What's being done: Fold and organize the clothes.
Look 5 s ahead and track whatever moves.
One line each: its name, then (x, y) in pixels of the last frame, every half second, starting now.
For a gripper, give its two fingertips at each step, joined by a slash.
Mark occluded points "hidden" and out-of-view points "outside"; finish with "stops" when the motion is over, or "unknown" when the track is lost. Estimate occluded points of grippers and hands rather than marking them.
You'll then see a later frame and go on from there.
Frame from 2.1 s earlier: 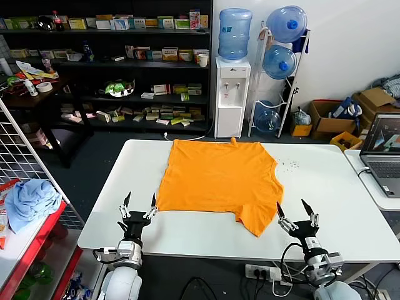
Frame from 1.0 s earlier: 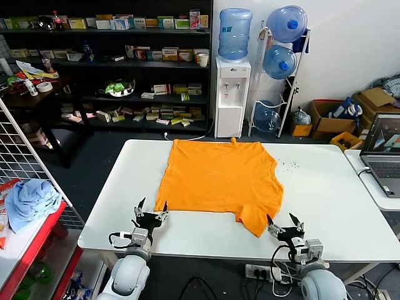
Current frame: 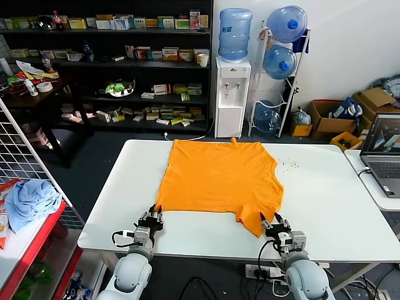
orange T-shirt: (223, 181) (222, 183) (224, 189) (227, 194) (227, 188) (227, 183) (227, 181) (228, 181) (230, 182) (232, 184) (234, 186)
robot's left gripper: (154, 206)/(160, 207) (156, 211)/(157, 211) (152, 210)/(154, 210) (155, 211)/(157, 211) (160, 203)/(162, 203) (163, 192)/(165, 192) (166, 185)/(168, 186) (157, 187)/(173, 190) (156, 198)/(178, 200) (162, 201)/(173, 202) (166, 206)/(168, 206)
robot's right gripper: (274, 214)/(263, 215) (271, 218)/(269, 218) (285, 228)/(283, 229) (288, 231)/(286, 232) (292, 209)/(290, 209) (293, 194)/(291, 195) (285, 189)/(280, 190) (294, 198)/(277, 202) (298, 209)/(276, 213) (294, 212)/(282, 214) (292, 216)/(290, 217)

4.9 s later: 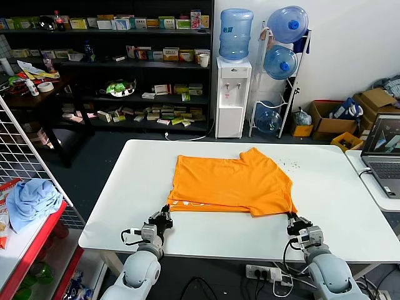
orange T-shirt: (234, 185) (234, 192) (234, 204) (234, 211) (234, 212) (234, 212) (234, 212) (234, 212) (232, 211) (227, 209) (225, 209)
robot's left gripper: (166, 205)/(168, 205) (164, 211)/(165, 211) (160, 223)/(161, 223) (158, 230)/(166, 232) (155, 209)/(177, 214) (164, 187)/(185, 191) (165, 174)/(185, 177) (164, 174)/(183, 177) (165, 176)/(179, 178) (169, 183)/(172, 183) (163, 179)/(164, 179)
robot's right gripper: (291, 216)/(289, 216) (295, 224)/(293, 224) (295, 243)/(293, 244) (303, 242)/(292, 246) (308, 213)/(284, 219) (301, 189)/(280, 192) (295, 174)/(275, 176) (286, 179)/(268, 180) (274, 181)/(264, 182) (271, 181)/(269, 181) (277, 178)/(275, 178)

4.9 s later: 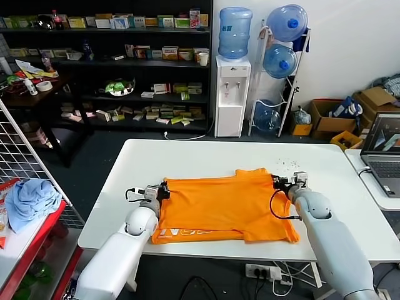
orange T-shirt: (226, 208) (223, 211) (224, 222) (224, 223) (223, 222) (217, 221) (191, 216) (179, 213) (191, 212) (200, 215) (203, 216)
robot's left gripper: (165, 181)/(166, 181) (157, 183)/(158, 183) (160, 210)/(161, 211) (154, 219)/(165, 221) (151, 223)/(169, 225) (157, 222)/(161, 222) (131, 211)/(133, 211) (116, 197)/(118, 197) (163, 197)/(165, 198) (209, 203)/(210, 204) (222, 207)/(234, 210)
robot's right gripper: (275, 177)/(274, 177) (284, 191)/(283, 191) (284, 218)/(282, 219) (288, 220)/(275, 224) (294, 220)/(271, 228) (293, 221)/(270, 229) (293, 215)/(270, 223) (293, 211)/(270, 218) (297, 211)/(273, 217) stops

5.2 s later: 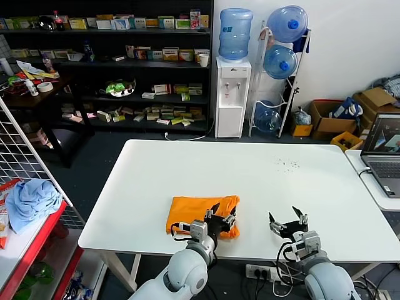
orange T-shirt: (204, 216) (204, 216) (204, 216) (204, 216) (204, 216) (180, 212) (134, 199) (87, 186) (84, 184) (114, 191) (150, 196)
robot's left gripper: (220, 205)/(237, 208) (193, 200)/(215, 203) (167, 209)/(187, 211) (166, 212)/(182, 214) (172, 215)/(176, 215) (155, 212)/(157, 212) (92, 190)/(94, 190) (47, 165)/(49, 165) (72, 171)/(74, 172) (127, 183)/(129, 184) (177, 197)/(179, 197)

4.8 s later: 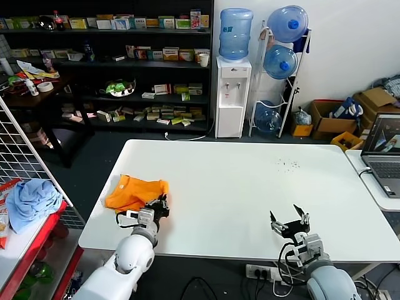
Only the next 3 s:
orange T-shirt: (137, 196) (177, 198) (200, 200) (204, 200) stops
robot's left gripper: (160, 192)/(162, 192) (207, 197)/(209, 197) (228, 188)/(233, 188) (205, 177)/(225, 179) (146, 186)/(170, 190) (132, 189)/(157, 195) (130, 191)/(155, 196)
robot's right gripper: (295, 207)/(271, 213) (301, 206)/(276, 211) (304, 206)/(279, 212) (300, 205)/(276, 210) (301, 201)/(276, 205) (308, 199)/(283, 202) (310, 197)/(285, 199)

